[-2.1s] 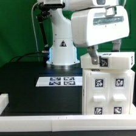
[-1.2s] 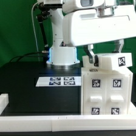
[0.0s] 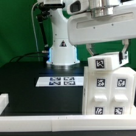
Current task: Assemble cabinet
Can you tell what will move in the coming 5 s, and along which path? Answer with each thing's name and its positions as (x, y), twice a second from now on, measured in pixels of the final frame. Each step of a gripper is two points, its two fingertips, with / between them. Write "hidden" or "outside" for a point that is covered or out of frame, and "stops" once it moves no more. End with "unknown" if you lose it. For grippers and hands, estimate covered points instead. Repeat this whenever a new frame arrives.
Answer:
gripper: (99, 61)/(120, 59) (100, 61)/(114, 61) (105, 60)/(109, 62) (110, 60)/(105, 63) (112, 58)/(106, 63) (116, 51)/(109, 54) (113, 51)/(119, 51) (107, 53)/(130, 49) (102, 52)/(135, 47) (100, 53)/(132, 48) (101, 54)/(127, 49)

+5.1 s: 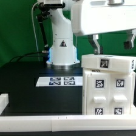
gripper: (101, 54)/(126, 49) (102, 58)/(118, 53) (98, 64)/(113, 58) (100, 63)/(111, 59) (97, 62)/(114, 59) (96, 62)/(118, 60) (97, 62)/(120, 61) (101, 60)/(121, 60) (104, 60)/(118, 60) (108, 59)/(114, 61) (113, 59)/(109, 62)

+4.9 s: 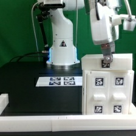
gripper: (112, 59)/(109, 62) (113, 59)/(109, 62) (114, 53)/(110, 56) (113, 52)/(113, 54) (106, 53)/(129, 51) (102, 54)/(132, 51) (98, 55)/(131, 50) (98, 56)/(126, 52) (99, 57)/(120, 52) (98, 63)/(115, 57) (100, 63)/(113, 59)

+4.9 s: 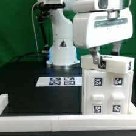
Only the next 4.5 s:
white cabinet top: (108, 64) (108, 64) (108, 64) (107, 64) (105, 64) (107, 64) (108, 64) (108, 63) (106, 63) (104, 64)
white cabinet body with doors: (107, 93) (107, 93) (106, 93) (107, 93) (107, 93) (107, 93) (107, 93) (106, 93) (105, 93) (103, 93)
gripper: (99, 64)/(114, 58) (99, 63)/(113, 59) (96, 62)/(116, 60) (96, 62)/(118, 61) (97, 61)/(118, 61) (100, 60)/(116, 62) (105, 60)/(112, 63) (109, 59)/(108, 63) (114, 58)/(111, 63) (119, 47)/(117, 50)

